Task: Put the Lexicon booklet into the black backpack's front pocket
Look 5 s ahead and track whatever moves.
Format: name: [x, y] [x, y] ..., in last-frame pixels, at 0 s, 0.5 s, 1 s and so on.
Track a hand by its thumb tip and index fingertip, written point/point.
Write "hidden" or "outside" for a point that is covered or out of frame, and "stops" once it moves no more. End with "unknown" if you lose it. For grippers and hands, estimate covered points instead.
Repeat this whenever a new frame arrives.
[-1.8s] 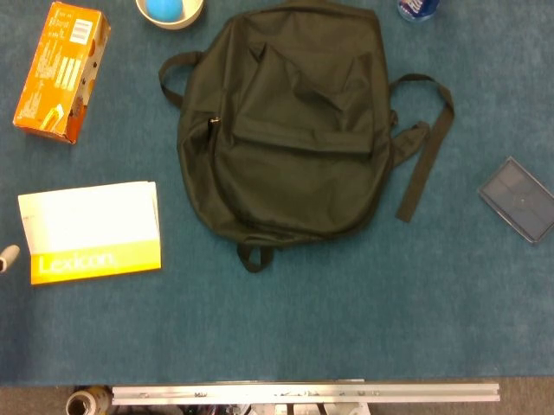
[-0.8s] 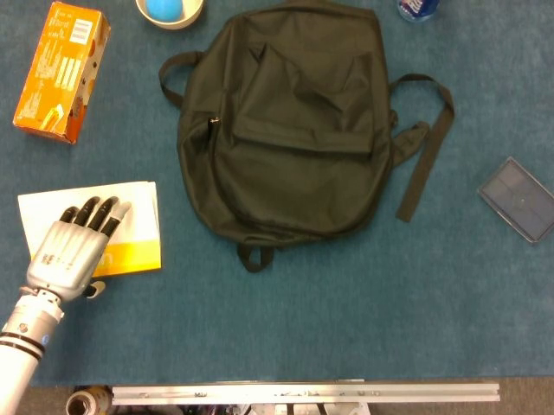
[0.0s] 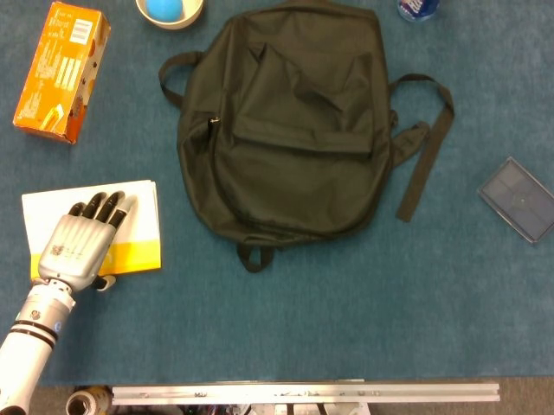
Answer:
white and yellow Lexicon booklet: [92, 231] [93, 231] [93, 231] [94, 230] [90, 213] [73, 191] [49, 174] [50, 170] [82, 168] [124, 177] [135, 182]
left robot hand: [113, 278]/[132, 198] [113, 278]/[132, 198] [115, 277]/[133, 197] [117, 275]/[135, 195] [117, 255]/[132, 185] [103, 225]/[111, 175] [80, 195]/[79, 169] [76, 183]/[76, 162] [86, 181]/[86, 166] [104, 199]/[103, 187] [112, 216]/[113, 201]
right robot hand: outside outside outside outside outside outside outside outside outside [478, 218]/[480, 114] [394, 230]/[368, 145]

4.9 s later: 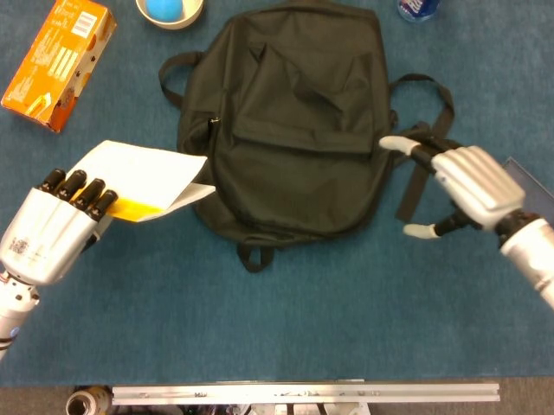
white and yellow Lexicon booklet: [134, 181] [138, 187] [136, 185] [131, 184] [134, 183] [147, 182] [193, 184] [249, 180] [280, 171] [273, 153] [253, 132]
left robot hand: [112, 215]/[113, 201] [113, 217]/[113, 203] [111, 217]/[112, 202] [107, 216]/[108, 200] [109, 215]/[110, 199] [120, 214]/[122, 198] [162, 215]/[166, 199] [216, 209]/[222, 191] [256, 195]/[262, 178] [258, 180]/[267, 162] [246, 167]/[256, 146]
right robot hand: [405, 229]/[381, 142] [350, 233]/[318, 159] [323, 236]/[290, 169] [317, 226]/[289, 169] [318, 197]/[296, 167] [318, 156]/[306, 136] [308, 102]/[299, 83] [301, 76]/[292, 57] [297, 69]/[287, 50] [291, 67]/[282, 48] [289, 64]/[281, 45]

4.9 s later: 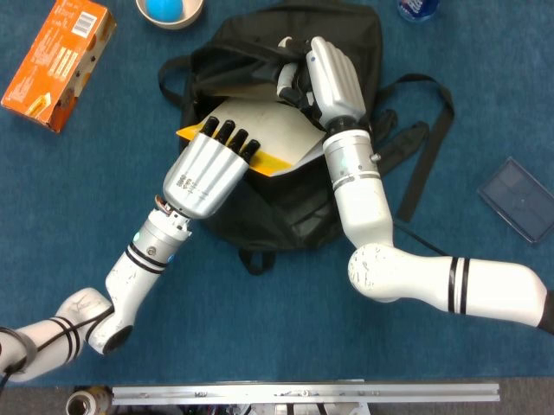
white and yellow Lexicon booklet: [255, 132] [249, 132] [262, 134] [268, 136] [280, 139] [285, 136] [278, 135] [270, 142] stops
left robot hand: [247, 166]/[256, 145] [244, 169]/[255, 149] [264, 171]/[277, 152] [273, 174]/[286, 154] [287, 176]/[300, 157] [294, 170]/[307, 150] [277, 161]/[292, 138] [242, 165]/[254, 131] [195, 169]/[202, 121] [137, 172]/[145, 115] [107, 175]/[115, 110]
right robot hand: [289, 65]/[280, 46] [290, 62]/[281, 43] [287, 65]/[278, 46] [287, 65]/[278, 46] [284, 67]/[276, 47] [286, 66]/[278, 46] [289, 67]/[281, 47] [296, 65]/[288, 45] [298, 79]/[290, 52] [288, 133]/[282, 68] [284, 181]/[275, 92]

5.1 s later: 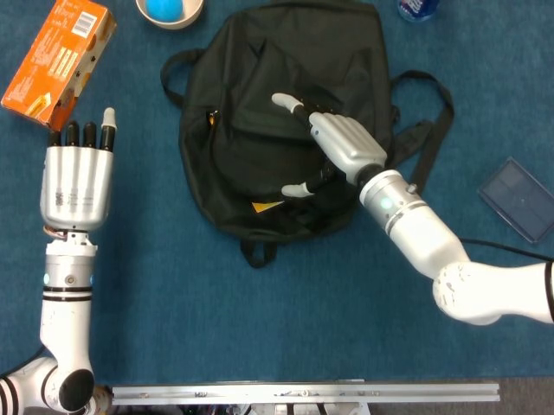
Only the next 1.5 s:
left robot hand: [103, 176]/[110, 109] [92, 173]/[95, 102] [79, 177]/[72, 104] [64, 185]/[54, 112]
right robot hand: [283, 190]/[274, 98] [307, 175]/[299, 77] [412, 152]/[411, 64] [511, 147]/[512, 80]

